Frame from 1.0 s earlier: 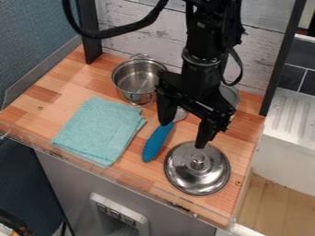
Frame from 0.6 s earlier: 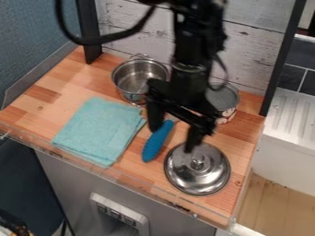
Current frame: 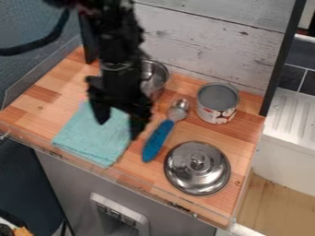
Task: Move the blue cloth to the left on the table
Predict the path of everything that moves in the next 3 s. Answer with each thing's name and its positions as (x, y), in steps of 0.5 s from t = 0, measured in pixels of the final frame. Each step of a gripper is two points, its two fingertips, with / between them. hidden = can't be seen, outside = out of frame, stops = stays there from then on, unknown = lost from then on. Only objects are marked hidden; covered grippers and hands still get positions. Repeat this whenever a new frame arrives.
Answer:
blue cloth: (98, 131) (96, 130) (81, 124) (66, 118) (52, 112) (44, 111) (40, 110)
robot gripper: (101, 123)/(133, 139) (87, 130)/(117, 144) (70, 125)/(99, 137) (53, 119)/(80, 130) (36, 113)/(62, 123) (23, 93)/(51, 103) (15, 81)/(44, 92)

